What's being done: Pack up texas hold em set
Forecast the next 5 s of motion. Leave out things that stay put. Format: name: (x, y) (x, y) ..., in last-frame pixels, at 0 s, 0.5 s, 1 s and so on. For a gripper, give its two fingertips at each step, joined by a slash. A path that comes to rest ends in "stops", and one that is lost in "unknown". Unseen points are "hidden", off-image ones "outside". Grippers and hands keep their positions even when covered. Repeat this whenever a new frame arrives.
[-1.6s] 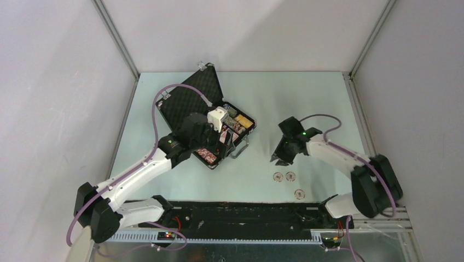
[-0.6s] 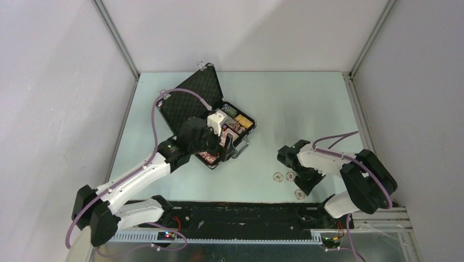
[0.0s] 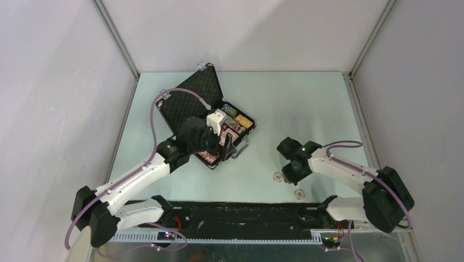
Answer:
robot's left gripper: (221, 140)/(236, 150) (221, 139)/(237, 150) (220, 141)/(235, 151) (219, 140)/(235, 147) (246, 154)/(260, 163) (288, 167)/(302, 183) (292, 181)/(296, 202) (298, 184)/(300, 202) (297, 192)/(298, 199) (288, 169)/(290, 173) (282, 161)/(289, 176)
robot's right gripper: (287, 181)/(287, 181) (308, 196)/(308, 196) (307, 198)/(307, 198) (284, 182)/(284, 182) (313, 128)/(313, 128) (321, 111)/(336, 119) (329, 112)/(344, 120) stops

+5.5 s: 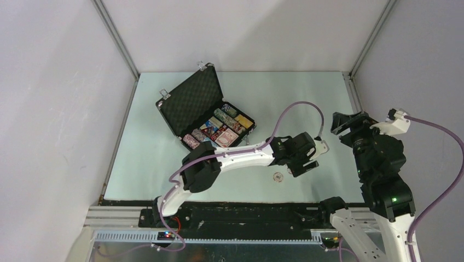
robot's left gripper: (294, 156)/(302, 171) (291, 165)/(296, 178) (292, 166)/(297, 177) (290, 168)/(294, 176) (289, 169)/(292, 175) (279, 168)/(283, 175) (288, 161)/(295, 175) (288, 165)/(294, 177) (288, 167)/(292, 176) (287, 169)/(291, 175) (290, 162)/(292, 167)

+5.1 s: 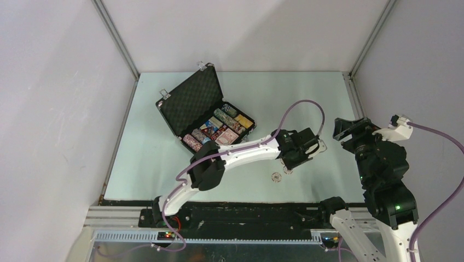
white and red poker chip: (288, 169) (288, 169) (288, 169) (288, 169) (288, 169) (288, 169) (288, 169) (288, 169) (288, 169) (292, 169) (297, 168)
robot's left gripper: (290, 162)/(292, 167) (279, 159)/(287, 170) (238, 142)/(249, 150) (220, 148)/(234, 155) stops
robot's right gripper: (337, 118)/(352, 126) (331, 122)/(346, 130) (302, 142)/(316, 148) (275, 155)/(285, 156) (276, 158)/(292, 160) (280, 162)/(293, 162) (282, 162)/(293, 163) (284, 162)/(292, 162) (280, 155)/(287, 155) (283, 162)/(291, 162) (284, 171)/(292, 171)

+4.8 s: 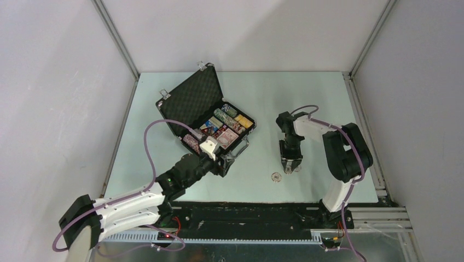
white and red poker chip: (297, 168) (299, 169) (299, 169) (299, 169) (299, 169) (299, 169) (299, 169) (299, 169) (299, 169) (295, 168) (285, 170)
white and red poker chip: (288, 168) (288, 169) (288, 169) (286, 168) (284, 168) (277, 173) stops
robot's right gripper: (285, 170)/(292, 170) (281, 169)/(294, 169) (281, 168)/(293, 169) (283, 170)/(291, 170) (281, 169)/(289, 169) (273, 175)/(281, 175) (270, 175)/(284, 174) (288, 166)/(307, 169) (293, 169)/(304, 172) (292, 170)/(300, 172) (280, 171)/(287, 173)

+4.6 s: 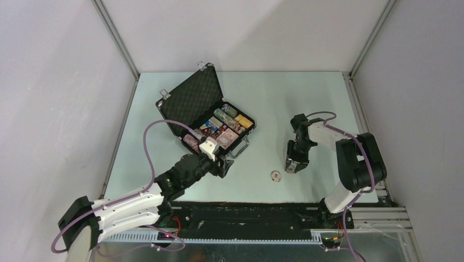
white and red poker chip: (291, 167) (282, 171) (277, 173) (276, 173) (275, 174) (275, 174) (276, 175) (276, 175) (276, 174) (276, 173) (272, 168)
robot's right gripper: (287, 169)/(294, 171) (277, 173)/(285, 174) (271, 173)/(281, 175) (269, 174)/(287, 175) (269, 176)/(284, 175) (270, 179)/(283, 178) (273, 183)/(286, 182) (272, 182)/(285, 181) (271, 179)/(283, 178) (273, 178)/(281, 177) (268, 168)/(276, 167)

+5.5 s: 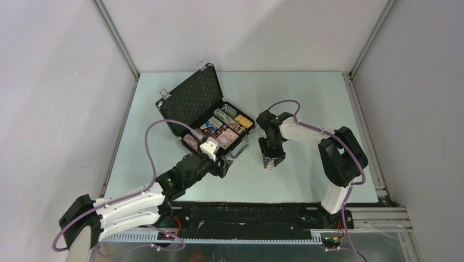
white and red poker chip: (270, 164) (260, 153) (249, 142) (249, 139) (247, 139) (244, 139) hidden hidden hidden (233, 137) (233, 135)
white and red poker chip: (269, 163) (259, 152) (249, 141) (248, 138) (246, 138) (244, 138) hidden hidden hidden (233, 136) (233, 135)
white and red poker chip: (270, 164) (260, 152) (249, 141) (249, 138) (247, 138) (244, 138) hidden hidden hidden (233, 136) (233, 135)
robot's left gripper: (218, 150)/(232, 160) (205, 143)/(222, 149) (203, 142)/(219, 145) (215, 147)/(227, 151) (229, 145)/(239, 149) (235, 137)/(245, 141) (236, 137)/(245, 140) (235, 134)/(244, 137) (238, 133)/(240, 133) (236, 133)/(236, 133) (232, 130)/(232, 130)
robot's right gripper: (266, 166)/(274, 166) (251, 144)/(258, 143) (243, 138)/(250, 137) (246, 141)/(254, 140) (241, 141)/(249, 142) (237, 140)/(245, 142) (234, 138)/(242, 141) (233, 138)/(240, 142) (231, 137)/(237, 141) (234, 127)/(246, 136) (263, 125)/(275, 133)

